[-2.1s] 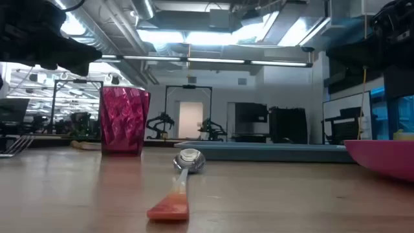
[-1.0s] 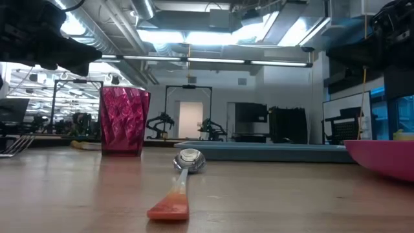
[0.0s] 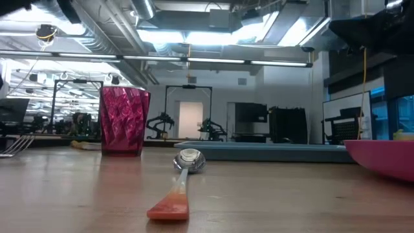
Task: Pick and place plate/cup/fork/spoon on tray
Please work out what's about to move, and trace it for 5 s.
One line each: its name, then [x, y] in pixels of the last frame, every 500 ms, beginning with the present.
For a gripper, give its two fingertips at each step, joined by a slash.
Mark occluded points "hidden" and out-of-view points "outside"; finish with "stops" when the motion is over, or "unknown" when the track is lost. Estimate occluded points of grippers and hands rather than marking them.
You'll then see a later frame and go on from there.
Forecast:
robot's left gripper: outside [95, 13]/[95, 8] outside outside outside outside outside outside outside outside outside
robot's right gripper: [335, 26]/[333, 27] [335, 26]/[333, 27] [334, 26]/[333, 28] [334, 27]/[333, 29] [334, 30]/[332, 32] [333, 31]/[332, 33] [333, 31]/[332, 33] [332, 36]/[331, 38] stops

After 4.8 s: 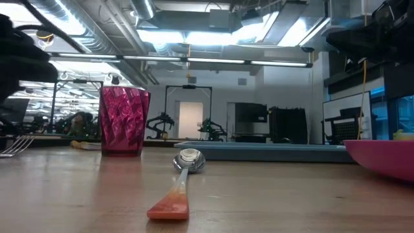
metal fork with orange handle: [16, 148] [16, 148] [16, 148] [25, 149] [16, 146] hidden [71, 20] [182, 71] [223, 115] [219, 141] [218, 143]
robot's left gripper: outside outside outside outside outside outside [149, 34]/[149, 34] [218, 73]/[218, 73] [229, 123]/[230, 123] [220, 141]/[220, 141] [216, 141]/[218, 141]

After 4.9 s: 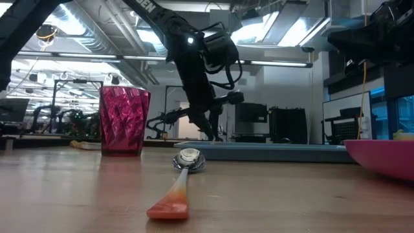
robot's left gripper: [216, 141]/[218, 141] [214, 142]/[220, 140] [283, 45]/[287, 38] [204, 2]/outside [155, 59]/[155, 58] [149, 67]/[150, 65] [134, 89]/[135, 87] [141, 83]/[142, 81] [139, 76]/[140, 75] [139, 81]/[140, 80] [136, 87]/[137, 86]

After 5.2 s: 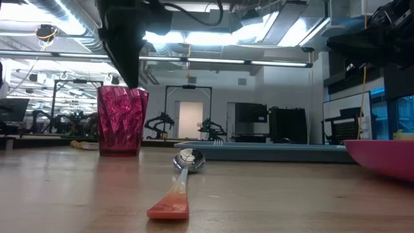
pink faceted cup: [121, 120] [126, 116] [153, 102] [219, 91] [217, 106] [202, 116] [230, 107] [239, 117] [241, 121] stops
robot's left gripper: [134, 88]/[135, 88] [128, 103]/[129, 104] [159, 88]/[159, 88] [232, 64]/[232, 64] [228, 93]/[228, 93] [211, 104]/[211, 104] [240, 90]/[240, 90] [247, 99]/[247, 99] [246, 104]/[246, 104] stops

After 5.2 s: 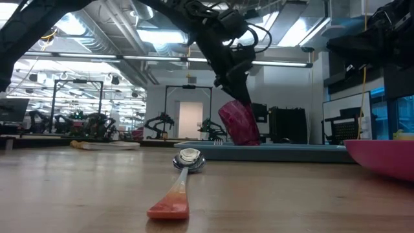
pink faceted cup: [241, 123] [250, 123] [254, 124] [254, 124] [253, 124] [252, 124] [248, 125] stops
robot's left gripper: [248, 104]/[251, 104] [255, 100]/[258, 100] [262, 92]/[266, 91] [274, 106]/[275, 106] [270, 117]/[272, 119] [260, 121]/[262, 123] [250, 122]/[253, 124] [249, 123]/[251, 125] [242, 125]/[244, 127] [271, 110]/[274, 112] [258, 116]/[261, 118]
robot's right gripper: [332, 45]/[330, 47] [332, 46]/[330, 48] [332, 46]/[330, 48] [332, 53]/[330, 56] stops

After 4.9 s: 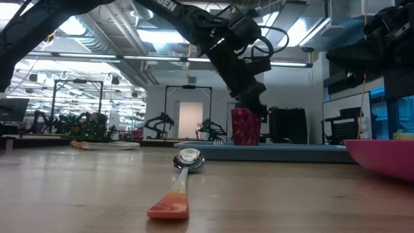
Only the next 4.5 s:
robot's left gripper: [261, 114]/[263, 116] [246, 120]/[248, 123] [249, 113]/[252, 115] [190, 93]/[189, 95] [142, 83]/[140, 85] [126, 102]/[126, 104] [131, 105]/[132, 106] [131, 105]/[132, 106] [133, 101]/[134, 103] [133, 101]/[134, 103]
robot's right gripper: [332, 56]/[330, 58] [332, 56]/[330, 58] [332, 56]/[330, 59] [350, 3]/[347, 6] [339, 8]/[337, 11] [400, 78]/[399, 80] outside outside outside outside

